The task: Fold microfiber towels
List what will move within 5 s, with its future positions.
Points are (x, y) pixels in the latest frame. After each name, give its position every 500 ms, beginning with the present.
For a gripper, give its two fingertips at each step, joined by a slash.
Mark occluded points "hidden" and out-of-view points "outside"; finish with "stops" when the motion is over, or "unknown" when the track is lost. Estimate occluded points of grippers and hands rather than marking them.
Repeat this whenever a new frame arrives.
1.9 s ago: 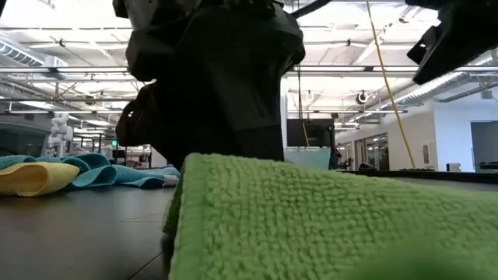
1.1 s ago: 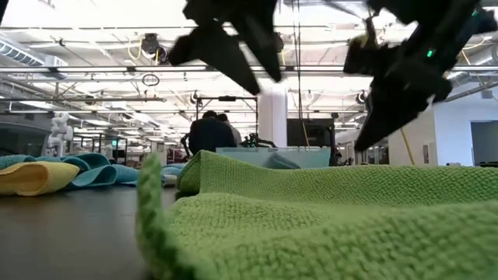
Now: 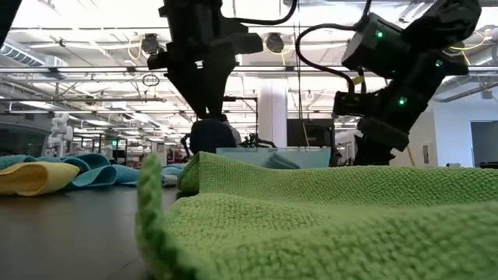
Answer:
blue microfiber towel: (128, 173) (128, 173) (128, 173) (126, 172) (113, 171) stops
robot's left gripper: (203, 118)/(216, 119) (199, 117)/(211, 119) (219, 131)/(231, 132) (185, 171)/(195, 175) (142, 163)/(148, 171) (202, 127)/(213, 125) (222, 148)/(234, 144) (234, 143)/(244, 139) (236, 142)/(247, 137) (238, 170)/(251, 165) (240, 171)/(253, 166)
robot's right gripper: (380, 204)/(380, 204) (380, 185)/(380, 185) (347, 73)/(347, 73) (346, 60)/(346, 60) (348, 65)/(348, 65) (369, 112)/(369, 112) (407, 155)/(407, 155) (373, 135)/(373, 135) (371, 135)/(371, 135) (397, 162)/(401, 163) (399, 177)/(403, 178)

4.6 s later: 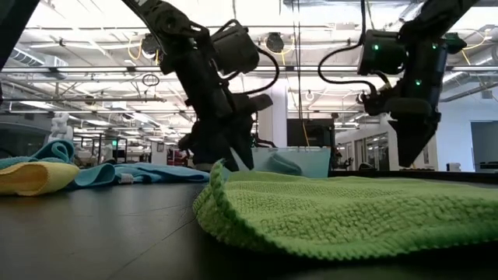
green microfiber towel: (350, 208) (350, 208) (350, 208) (348, 209) (348, 209) (348, 209) (348, 209) (348, 209) (347, 209) (345, 207) (341, 200)
robot's left gripper: (239, 172)/(252, 167) (241, 171)/(253, 166) (227, 177)/(239, 173) (227, 177)/(240, 173) (235, 174)/(247, 169) (233, 175)/(246, 170) (229, 178)/(242, 173) (232, 181)/(244, 177) (235, 184)/(247, 180) (246, 177)/(248, 176) (244, 176)/(245, 176)
robot's right gripper: (403, 166)/(406, 167) (398, 177)/(402, 178) (398, 177)/(401, 178) (398, 186)/(404, 187) (392, 184)/(398, 186) (386, 182)/(392, 185) (386, 182)/(392, 185) (385, 182)/(391, 184) (386, 182)/(390, 184) (386, 182)/(386, 182) (382, 167)/(382, 167)

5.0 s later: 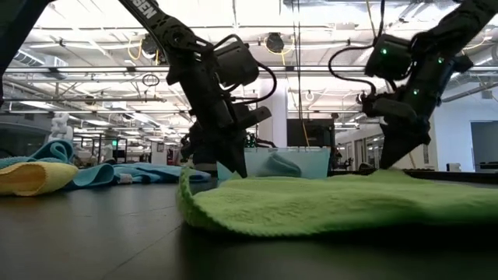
green microfiber towel: (341, 200) (344, 194) (341, 185) (336, 176) (337, 166) (347, 159) (358, 154) (359, 170) (355, 182) (348, 179) (334, 170)
robot's left gripper: (244, 176)/(245, 176) (258, 166)/(259, 166) (255, 145)/(256, 145) (243, 140)/(243, 140) (246, 118)/(246, 117) (241, 111)/(241, 111) (223, 93)/(223, 92) (233, 152)/(234, 151) (218, 164)/(220, 162) (213, 153)/(216, 149) (219, 100)/(221, 94)
robot's right gripper: (382, 167)/(382, 167) (383, 160)/(383, 160) (379, 141)/(379, 141) (387, 123)/(387, 123) (419, 114)/(419, 114) (460, 82)/(460, 82) outside outside outside outside outside

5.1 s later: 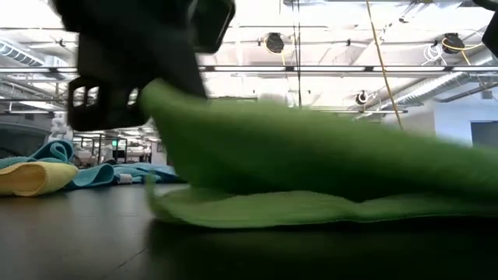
green microfiber towel: (331, 168) (319, 177) (317, 191) (317, 191) (319, 192) (323, 191) (328, 187) (334, 185) (339, 185) (348, 190) (352, 194)
robot's left gripper: (195, 112)/(198, 106) (205, 126)/(207, 121) (200, 145)/(219, 103) (235, 154)/(254, 136) (229, 167)/(245, 157) (197, 183)/(210, 180) (211, 180)/(222, 178) (213, 181)/(224, 179) (212, 181)/(223, 179) (215, 178)/(230, 170) (203, 181)/(217, 171)
robot's right gripper: outside outside outside outside (468, 167)/(468, 168) (462, 200)/(462, 200) (406, 194)/(406, 194) (385, 184)/(385, 184) (357, 89)/(357, 89) (399, 138)/(399, 138) (425, 197)/(425, 197)

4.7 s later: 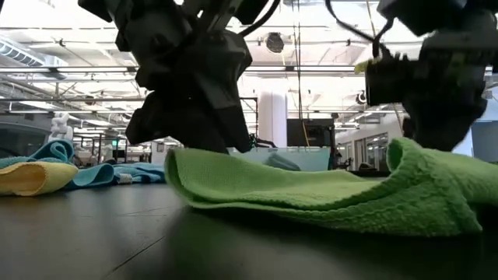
green microfiber towel: (354, 193) (350, 194) (333, 191) (327, 190) (327, 190) (331, 191) (338, 191) stops
robot's left gripper: (229, 165)/(245, 150) (198, 183)/(212, 174) (208, 181)/(222, 173) (225, 176)/(239, 169) (238, 170)/(252, 161) stops
robot's right gripper: (419, 176)/(419, 176) (415, 195)/(415, 195) (337, 173)/(337, 173) (364, 139)/(364, 139) (355, 147)/(355, 147) (394, 183)/(394, 183) (456, 180)/(456, 180) outside (487, 124)/(487, 124) (449, 135)/(449, 135) (383, 186)/(383, 186)

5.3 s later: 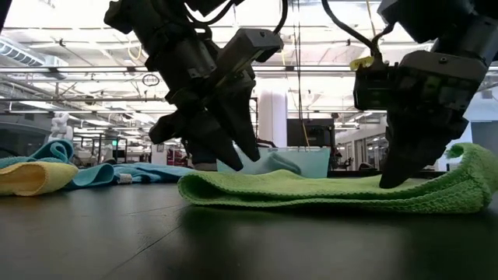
green microfiber towel: (341, 191) (335, 188) (333, 187) (333, 187) (336, 188) (352, 191) (381, 198) stops
robot's left gripper: (241, 167)/(256, 159) (248, 163)/(263, 154) (249, 162)/(263, 153) (251, 160)/(265, 151) (250, 160)/(265, 151) (250, 160)/(265, 152) (249, 162)/(260, 154) (271, 92)/(276, 83) (266, 15)/(266, 14) (247, 85)/(246, 82) (261, 64)/(233, 38)
robot's right gripper: (384, 189)/(384, 189) (362, 186)/(362, 186) (319, 136)/(319, 136) (369, 135)/(369, 135) (379, 159)/(379, 159) (474, 211)/(474, 211) outside outside outside outside outside

